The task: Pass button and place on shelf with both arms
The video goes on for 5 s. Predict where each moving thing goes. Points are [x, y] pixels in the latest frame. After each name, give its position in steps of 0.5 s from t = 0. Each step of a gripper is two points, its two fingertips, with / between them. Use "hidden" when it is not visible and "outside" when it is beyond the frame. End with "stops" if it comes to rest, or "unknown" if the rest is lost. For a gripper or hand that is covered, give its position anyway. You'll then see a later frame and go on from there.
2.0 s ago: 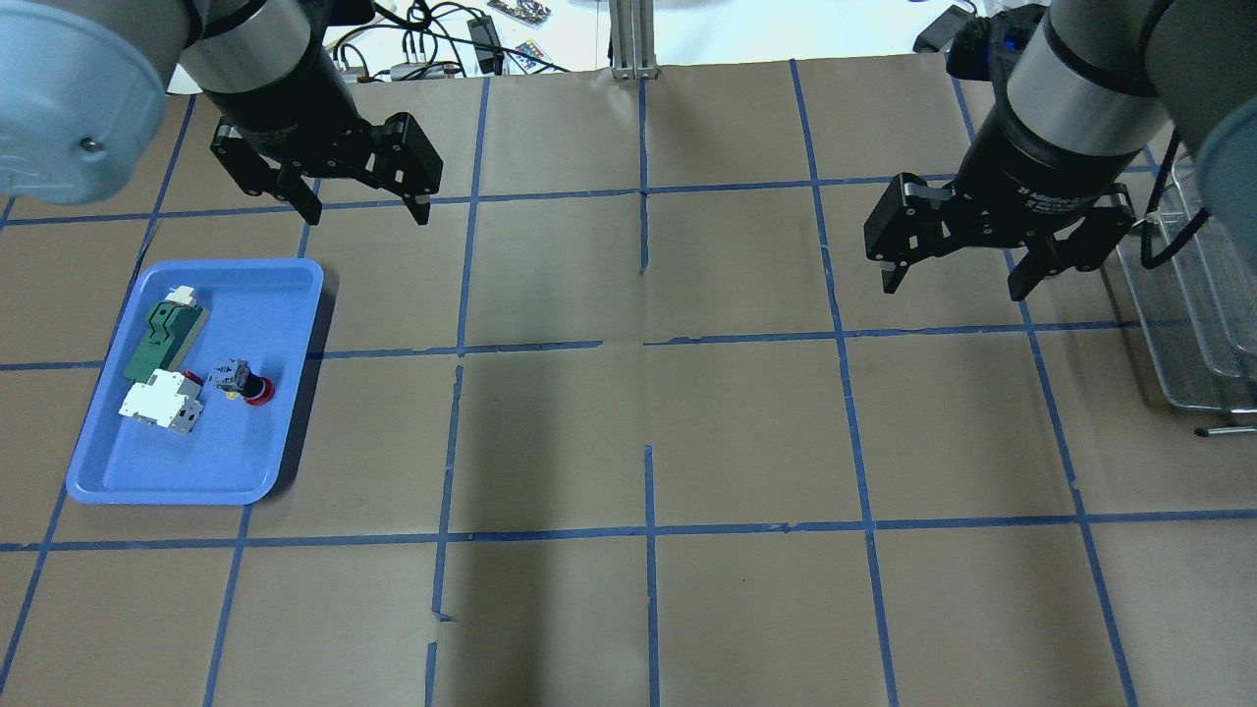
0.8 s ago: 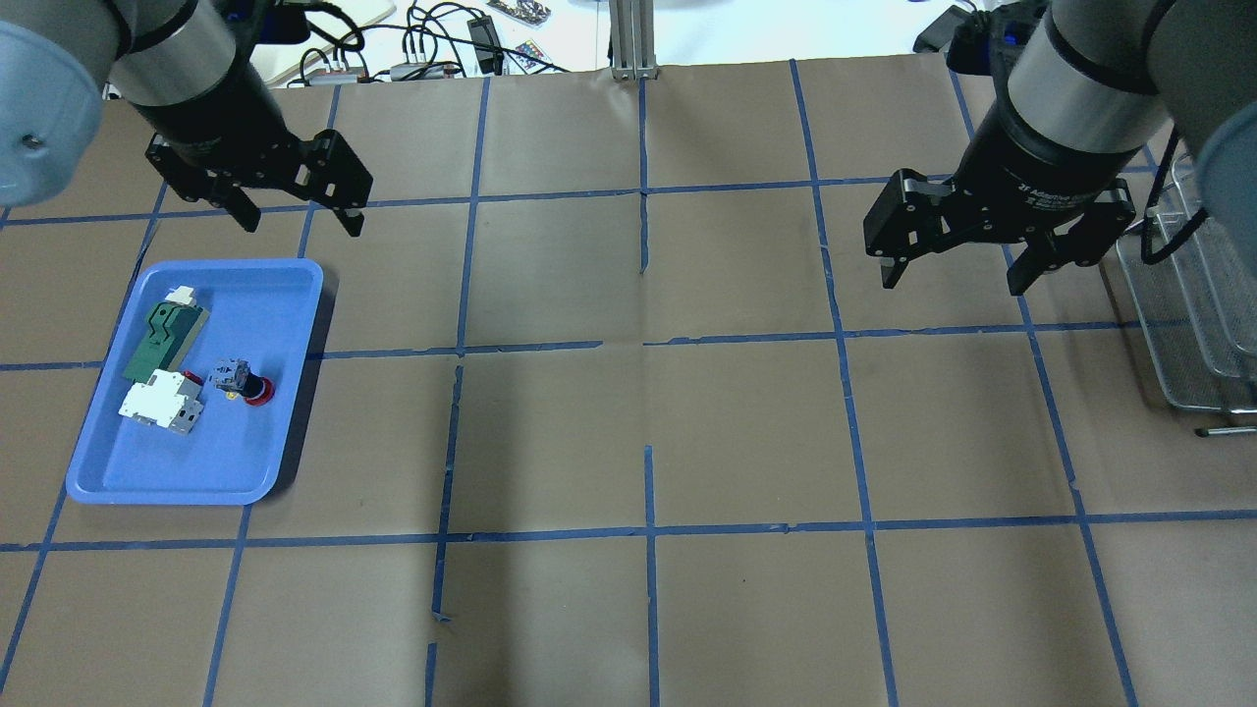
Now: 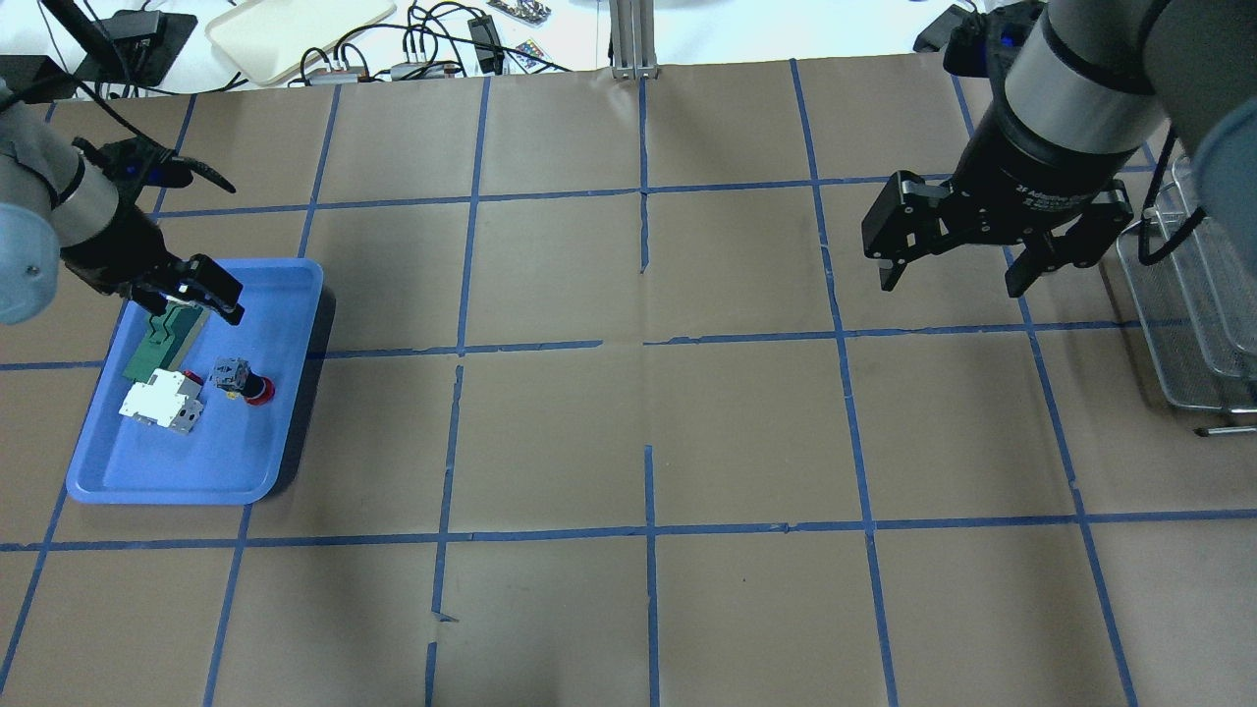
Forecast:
red-capped push button: [242, 383] [242, 383] [242, 383] [242, 383] [242, 383] [238, 373] [283, 326] [433, 254] [572, 196] [635, 184] [697, 173]
robot's left gripper: [164, 307]/[235, 315] [179, 362]/[246, 366] [197, 380]/[261, 381] [200, 372]/[260, 375] [208, 369]/[255, 373] [217, 362]/[240, 365] [247, 316]/[267, 315] [411, 242]/[427, 231] [562, 190]/[576, 169] [651, 160]/[668, 136] [676, 170]/[694, 146]
robot's right gripper: [892, 281]/[1008, 288] [892, 283]/[1008, 290] [891, 291]/[1006, 298] [889, 297]/[1002, 305] [896, 302]/[1008, 312] [882, 302]/[990, 315] [886, 312]/[998, 326] [858, 281]/[958, 321] [862, 229]/[944, 300] [865, 143]/[916, 246] [868, 96]/[896, 211]

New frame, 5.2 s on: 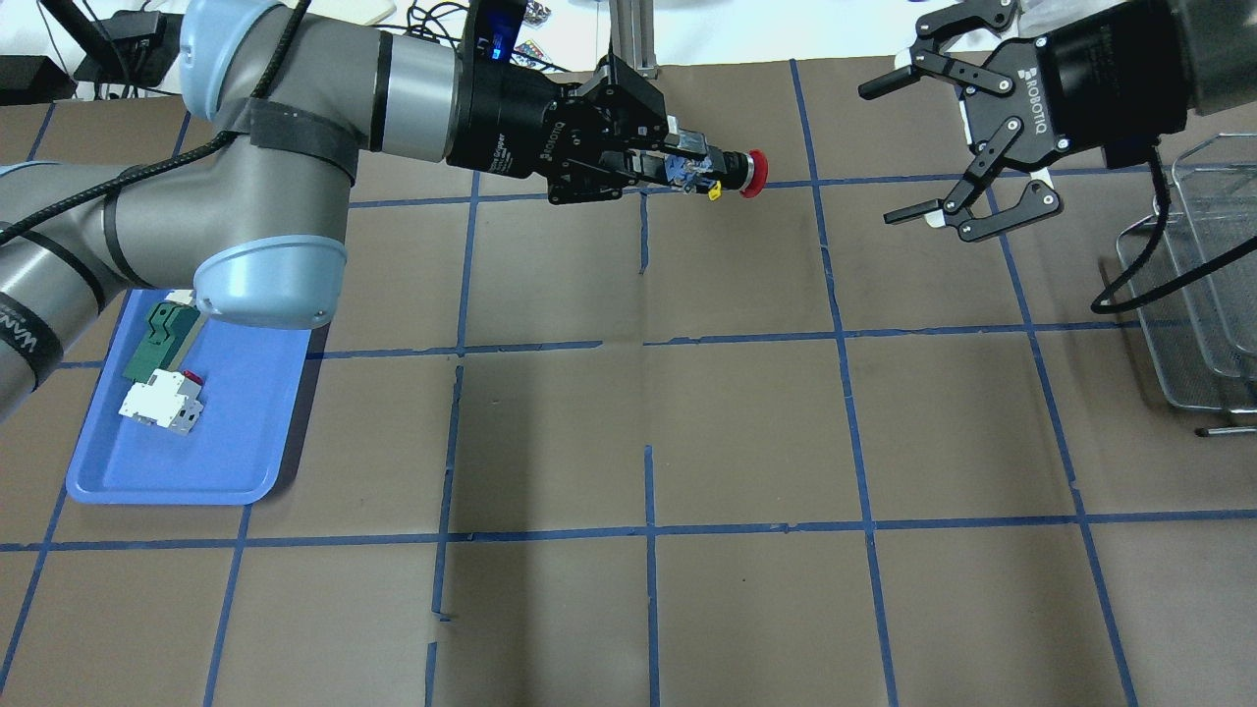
red-capped push button: [717, 169] [729, 162] [739, 157] [740, 157] [739, 159] [738, 161] [738, 161] [738, 161] [740, 164] [742, 169] [763, 160]
robot's left gripper: [683, 173]/[701, 149] [696, 168]/[715, 144] [705, 164]/[725, 139] [707, 163]/[726, 138] [706, 164]/[725, 140] [705, 168]/[724, 144] [705, 166]/[724, 142] [704, 167]/[724, 143] [703, 168]/[723, 143] [703, 169]/[723, 144] [681, 184]/[728, 120]
robot's right gripper: [863, 101]/[886, 215] [849, 113]/[865, 220] [804, 94]/[815, 198] [773, 112]/[783, 212] [752, 128]/[764, 227] [733, 141]/[748, 239] [738, 139]/[752, 235] [740, 146]/[755, 240] [736, 153]/[748, 233] [728, 165]/[733, 207] [730, 175]/[732, 193]

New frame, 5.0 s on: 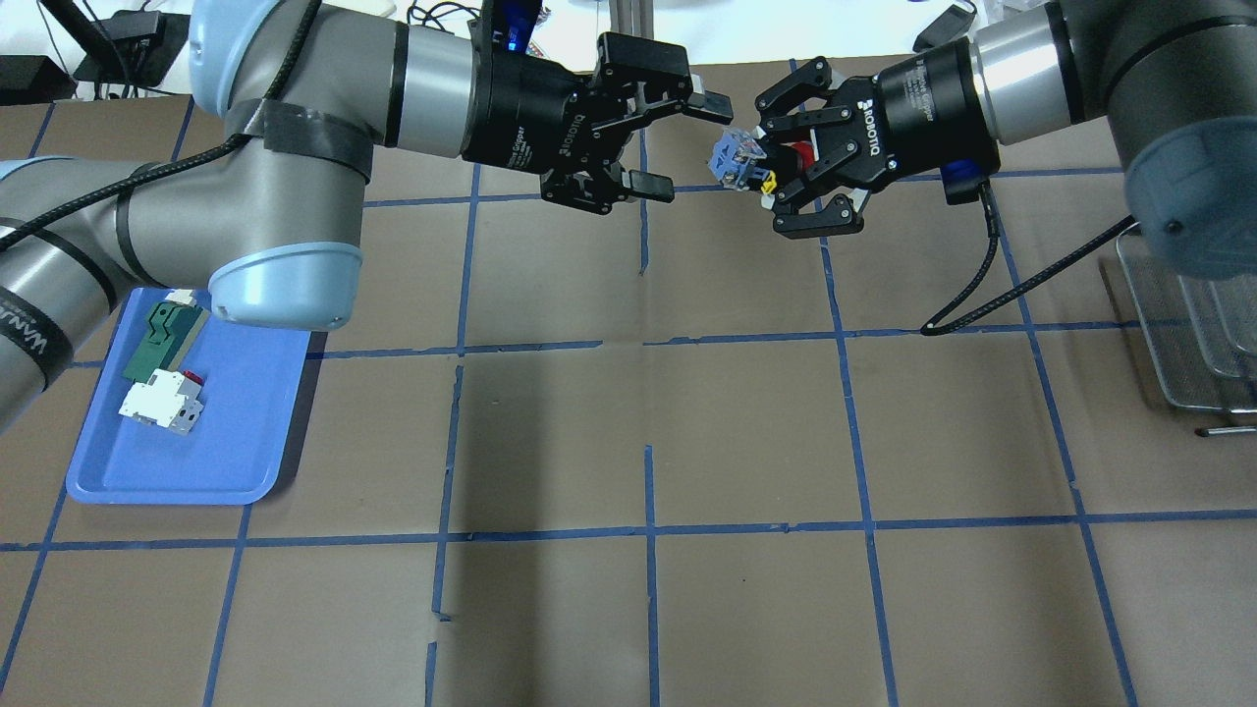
red-capped push button: [764, 159] [827, 143] [935, 152] [1061, 179] [1187, 206] hidden hidden hidden hidden hidden hidden
robot's left gripper: [680, 184]/[728, 119] [664, 178]/[718, 105] [594, 176]/[651, 113] [501, 188]/[572, 141] [385, 231]/[473, 212] [330, 236]/[424, 234] [316, 234]/[409, 240] [314, 233]/[407, 240] [312, 225]/[406, 231] stops
robot's right gripper: [731, 175]/[733, 192] [790, 157]/[791, 165] [889, 164]/[890, 172] [1008, 213]/[1012, 219] [1179, 226]/[1186, 229] outside outside outside outside outside [1208, 200]/outside

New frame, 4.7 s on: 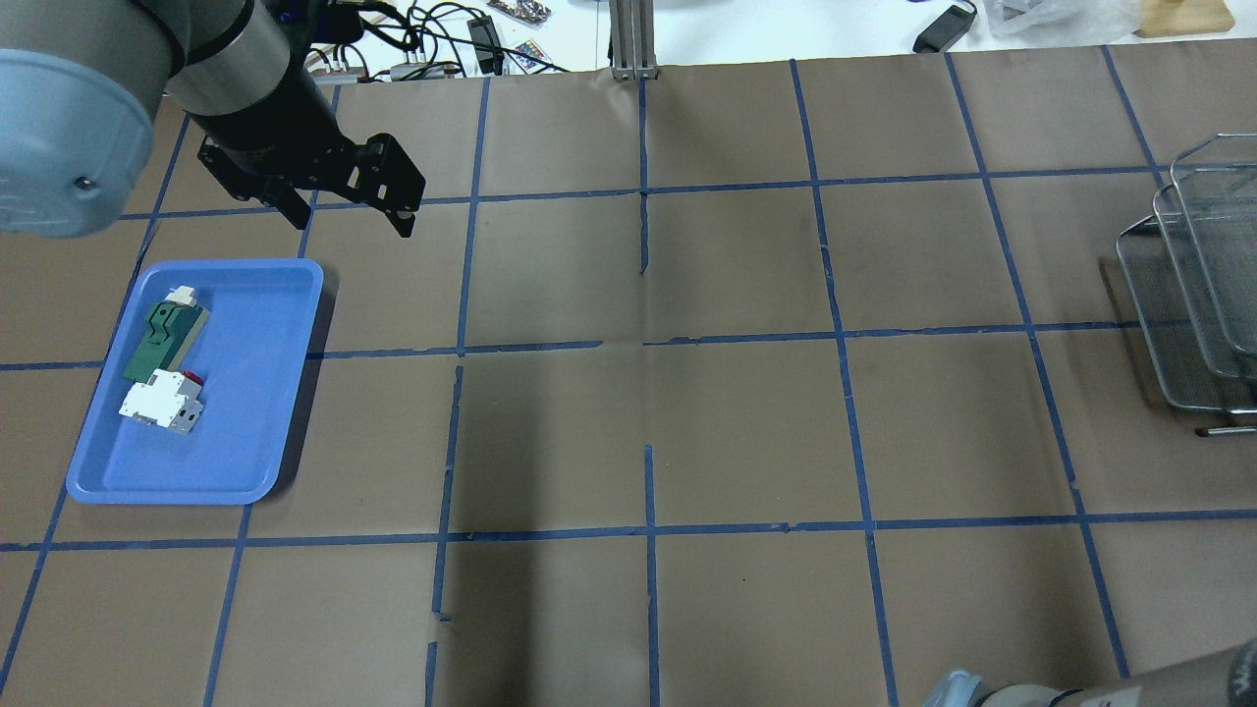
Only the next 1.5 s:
robot's right gripper: outside [1102, 184]/[1208, 184] [933, 234]/[1044, 232] [909, 268]/[1024, 267]

